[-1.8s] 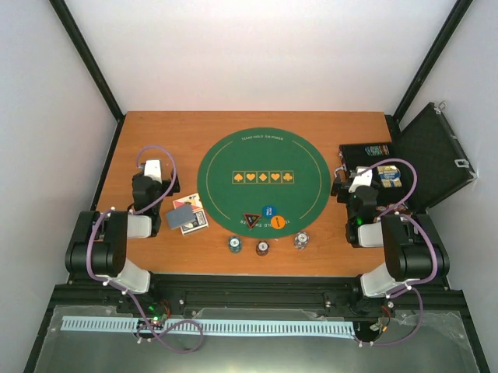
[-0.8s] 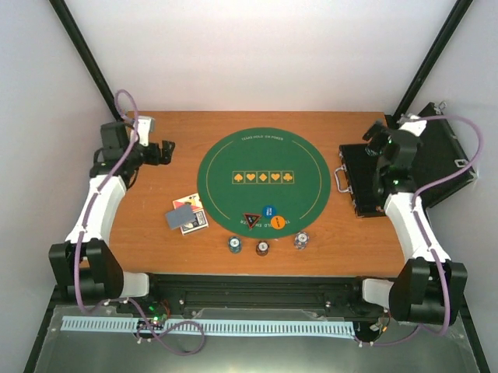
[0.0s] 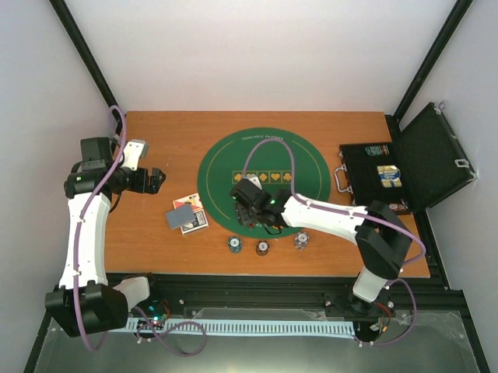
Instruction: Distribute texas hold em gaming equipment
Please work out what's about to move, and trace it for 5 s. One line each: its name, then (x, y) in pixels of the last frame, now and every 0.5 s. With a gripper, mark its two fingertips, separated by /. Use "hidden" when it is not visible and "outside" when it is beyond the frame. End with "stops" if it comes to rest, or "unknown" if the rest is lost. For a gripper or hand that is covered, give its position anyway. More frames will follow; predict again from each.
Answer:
red and black triangular all-in marker: (252, 220) hidden hidden hidden hidden (215, 182) stops
robot's right gripper: (240, 210)/(260, 204) (246, 225)/(260, 221) (246, 225)/(257, 221) (239, 209)/(247, 207) (223, 192)/(231, 188) (214, 190)/(227, 184) (254, 208)/(273, 202) (260, 218)/(278, 212) (261, 212)/(271, 209) (262, 186)/(270, 184) (262, 153)/(270, 152)

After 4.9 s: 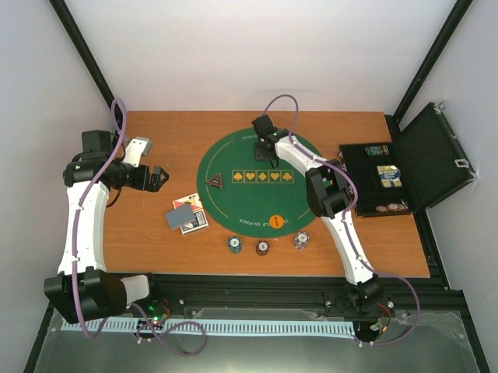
orange big blind button: (277, 222) (277, 222) (277, 222) hidden hidden hidden hidden (293, 216) hidden (293, 216) (293, 216)
robot's left gripper: (141, 170)/(167, 177) (146, 174)/(170, 181) (148, 178)/(172, 185) (146, 178)/(171, 185) (145, 178)/(170, 185) (145, 177)/(170, 185) (143, 177)/(169, 185) (138, 177)/(165, 185) (137, 184)/(165, 192) stops
robot's right gripper: (262, 155)/(270, 154) (262, 166)/(277, 163) (264, 218)/(283, 211) (271, 222)/(288, 216) (271, 225)/(289, 218) (274, 223)/(289, 219) (283, 213)/(298, 209) (245, 214)/(270, 202) (222, 248)/(243, 231) (226, 250)/(242, 237) (229, 246)/(239, 238)

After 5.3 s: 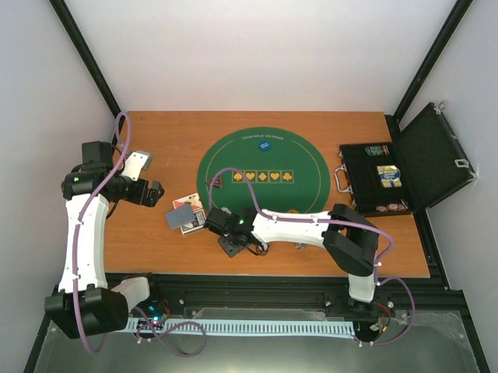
robot's right gripper: (230, 245)/(239, 237) (227, 222)/(237, 215) (225, 196)/(234, 191) (221, 200)/(230, 195) (219, 200)/(238, 189) (220, 246)/(241, 229) (222, 248)/(242, 232) (227, 247)/(241, 237) stops

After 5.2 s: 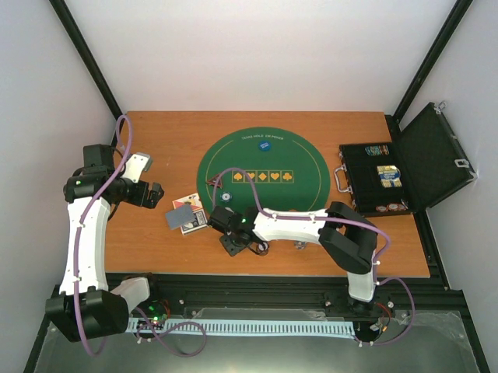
robot's right gripper: (230, 245)/(240, 238) (227, 236)/(237, 229) (262, 156)/(273, 154) (274, 155)/(284, 153) (270, 156)/(279, 155) (265, 153)/(281, 151) (226, 207)/(247, 195) (222, 247)/(242, 232) (227, 253)/(243, 241) stops

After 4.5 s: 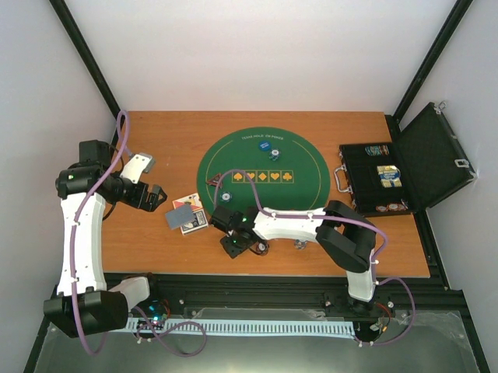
robot's right gripper: (229, 250)/(240, 243) (228, 249)/(241, 240) (230, 249)/(239, 242) (230, 249)/(240, 242) (231, 247)/(240, 240) (248, 218)/(258, 212) (269, 210)/(280, 206) (272, 219)/(282, 215) (268, 218)/(284, 212) (242, 231)/(263, 219) (251, 252)/(272, 240)

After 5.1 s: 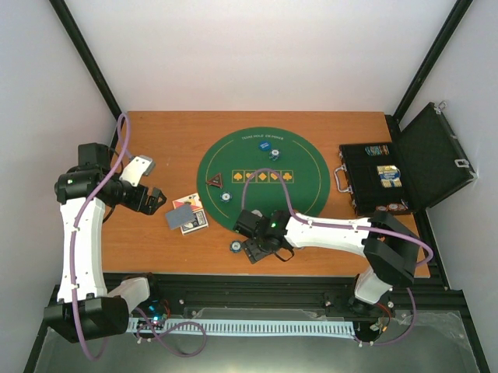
robot's right gripper: (251, 252)/(271, 240) (252, 252)/(267, 243) (255, 250)/(265, 244) (253, 245)/(264, 239) (247, 234)/(258, 227) (233, 186)/(243, 181) (228, 183)/(237, 180) (225, 185)/(240, 180) (231, 175)/(249, 167) (250, 238)/(272, 226) (250, 250)/(273, 238)

